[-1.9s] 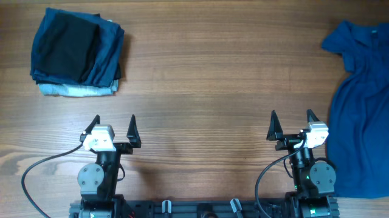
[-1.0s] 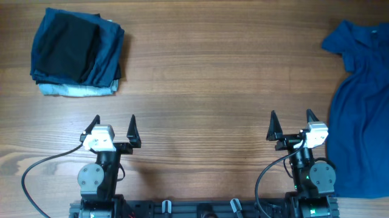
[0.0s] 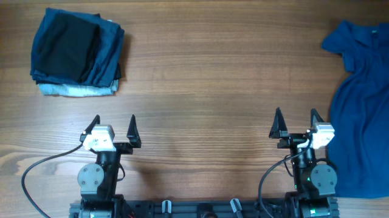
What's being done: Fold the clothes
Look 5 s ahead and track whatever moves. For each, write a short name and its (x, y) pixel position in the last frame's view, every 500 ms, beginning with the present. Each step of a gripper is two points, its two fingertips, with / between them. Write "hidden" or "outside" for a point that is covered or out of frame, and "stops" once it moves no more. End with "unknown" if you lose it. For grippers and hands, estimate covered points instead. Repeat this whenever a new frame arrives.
blue polo shirt: (363, 115) (363, 115) (363, 115) (346, 110) (304, 97) (269, 87) stops
robot's left gripper: (98, 116)/(131, 115) (98, 116)/(131, 116) (98, 116)/(131, 116) (98, 116)/(131, 116) (98, 116)/(131, 116) (98, 116)/(131, 116) (98, 116)/(131, 116) (98, 116)/(131, 115) (111, 93)/(145, 102) (157, 78)/(175, 82) (154, 79)/(154, 79)
robot's right gripper: (279, 109)/(311, 110) (310, 24)/(355, 28) (333, 40)/(334, 41) (334, 44)/(334, 44) (230, 43)/(230, 43) (147, 83)/(150, 83) (236, 48)/(263, 53) (360, 46)/(384, 66) stops

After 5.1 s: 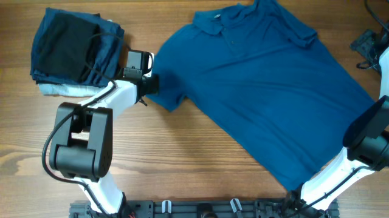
blue polo shirt: (269, 87) (261, 90) (261, 90) (260, 90) (260, 90) (262, 86) (265, 79) (264, 83) (264, 87) (263, 91) (260, 95)
robot's left gripper: (148, 82)/(148, 82) (135, 110)/(140, 109) (137, 114)/(140, 114) (139, 114)/(139, 114) (140, 114)/(140, 114) (140, 114)/(140, 114) (150, 119)/(151, 118) (180, 160)/(181, 160) (172, 167)/(174, 167) (165, 174)/(167, 173) (177, 82)/(185, 81)
robot's right gripper: (361, 46)/(385, 66) (361, 46)/(385, 66) (361, 46)/(385, 66) (351, 81)/(351, 81) (333, 98)/(333, 98) (340, 69)/(340, 70) (340, 49)/(340, 49) (343, 44)/(343, 44) (346, 44)/(346, 44) (348, 42)/(360, 49) (348, 62)/(355, 70)

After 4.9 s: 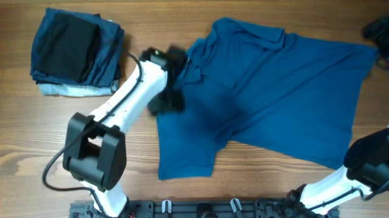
robot's left gripper: (159, 119)/(176, 116) (195, 69)/(195, 69) (227, 21)/(227, 21) (227, 41)/(227, 41) (204, 31)/(204, 31) (168, 11)/(191, 13) (130, 83)/(160, 76) (157, 135)/(184, 129) (162, 130)/(188, 125) (163, 130)/(189, 125) (152, 136)/(181, 130)
robot's right gripper: (364, 30)/(382, 49) (308, 126)/(308, 126) (314, 139)/(314, 139) (318, 162)/(318, 162) (343, 163)/(343, 164) (350, 98)/(358, 112) (318, 97)/(337, 117) (334, 105)/(353, 131) (356, 151)/(360, 180) (347, 160)/(349, 181) (350, 168)/(350, 170)

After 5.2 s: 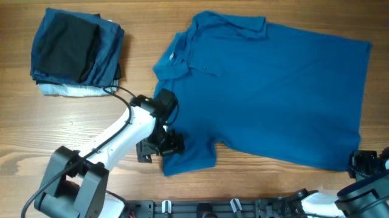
blue polo shirt: (260, 93) (260, 93) (263, 85) (265, 77) (267, 72) (267, 69) stops
robot's left gripper: (154, 158)/(181, 153) (165, 171)/(181, 166) (166, 142)/(166, 142) (167, 90)/(167, 90) (179, 70)/(179, 70) (185, 58)/(185, 58) (186, 59)/(189, 59) (172, 56)/(172, 56) (159, 92)/(177, 90) (163, 82)/(164, 82) (157, 93)/(163, 92)
robot's right gripper: (350, 168)/(350, 170) (350, 168)/(350, 169) (345, 147)/(345, 148) (363, 127)/(363, 128) (369, 111)/(369, 111) (370, 97)/(370, 97) (362, 88)/(365, 93) (354, 70)/(355, 71) (302, 71)/(309, 73) (261, 73)/(267, 71) (208, 79)/(220, 66)

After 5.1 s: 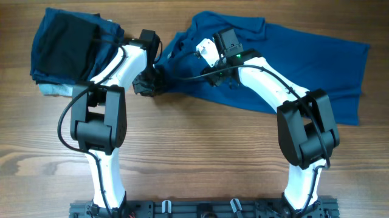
robot's right gripper: (204, 76)/(216, 64) (190, 82)/(201, 73) (205, 59)/(206, 58) (233, 42)/(251, 36) (239, 91)/(240, 91) (269, 66)/(274, 66) (314, 88)/(314, 89) (315, 82)/(318, 83) (359, 85)/(359, 85) (342, 74)/(350, 80) (354, 110)/(358, 114)

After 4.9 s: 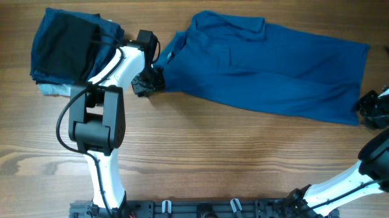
blue polo shirt: (267, 68) (267, 68) (273, 73) (273, 73) (273, 73) (271, 75) (265, 80) (259, 86) stops
robot's left gripper: (148, 94)/(161, 90) (164, 59)/(173, 57) (173, 62)/(176, 62) (174, 65)/(175, 65) (172, 34)/(175, 34) (194, 41)/(197, 41) (175, 82)/(176, 82) (207, 4)/(220, 12) (220, 38)/(229, 48) (226, 38)/(228, 40) (205, 20)/(208, 22)
robot's right gripper: (353, 111)/(363, 121) (342, 114)/(343, 114) (355, 126)/(355, 126) (355, 126)/(355, 126) (373, 101)/(383, 112) (378, 82)/outside (378, 82)/outside (377, 82)/outside (377, 82)/outside (377, 81)/outside (388, 65)/outside

